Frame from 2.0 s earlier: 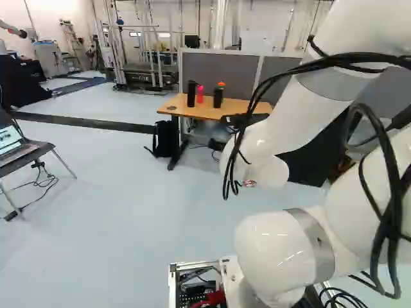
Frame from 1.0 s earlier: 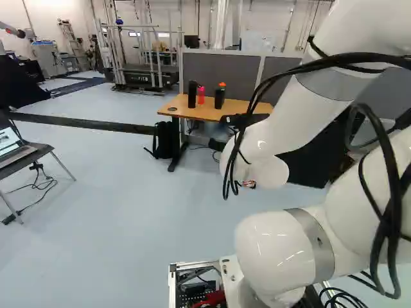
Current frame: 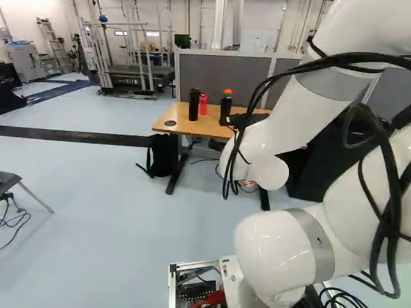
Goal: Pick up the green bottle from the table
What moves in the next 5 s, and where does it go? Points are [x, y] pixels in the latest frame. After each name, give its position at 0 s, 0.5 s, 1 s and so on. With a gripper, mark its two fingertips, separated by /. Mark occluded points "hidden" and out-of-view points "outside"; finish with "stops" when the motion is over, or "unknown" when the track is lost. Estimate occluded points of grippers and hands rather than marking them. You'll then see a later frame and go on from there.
green bottle with orange cap: [227, 101] [218, 106] [213, 110] [214, 114] stops
robot's right gripper: [210, 137]/[238, 136] [210, 137]/[238, 136] [210, 137]/[238, 136] [208, 135]/[235, 134] [205, 131]/[231, 130] [204, 120]/[229, 120] [202, 111]/[227, 111] [203, 109]/[227, 109] [205, 101]/[228, 102] [207, 98]/[230, 99] [208, 105]/[229, 105]

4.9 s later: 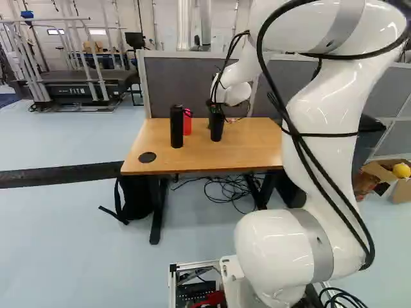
green bottle with orange cap: [215, 116] [215, 116] [215, 116] [215, 116] [215, 116] [215, 113] [215, 107] [216, 99] [217, 92] [218, 88] [219, 89]
robot's right gripper: [208, 103]/[230, 104] [207, 104]/[227, 104] [203, 105]/[223, 105] [202, 107]/[222, 107] [206, 108]/[216, 108] [207, 105]/[216, 105] [207, 97]/[218, 97] [209, 90]/[220, 90] [210, 81]/[221, 81] [212, 77]/[223, 78] [212, 78]/[225, 79]

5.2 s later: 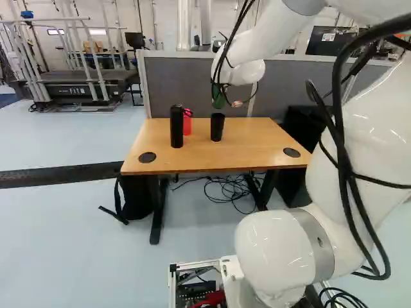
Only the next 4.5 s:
green bottle with orange cap: [220, 89] [220, 90] [220, 90] [220, 91] [220, 92] [220, 96] [221, 106] [224, 123] [226, 137] [227, 146]
robot's right gripper: [212, 79]/[224, 79] [212, 80]/[224, 80] [212, 80]/[224, 80] [211, 81]/[224, 81] [211, 81]/[224, 81] [211, 85]/[224, 86] [212, 95]/[225, 95] [213, 111]/[226, 111] [215, 125]/[228, 125] [216, 134]/[229, 133]

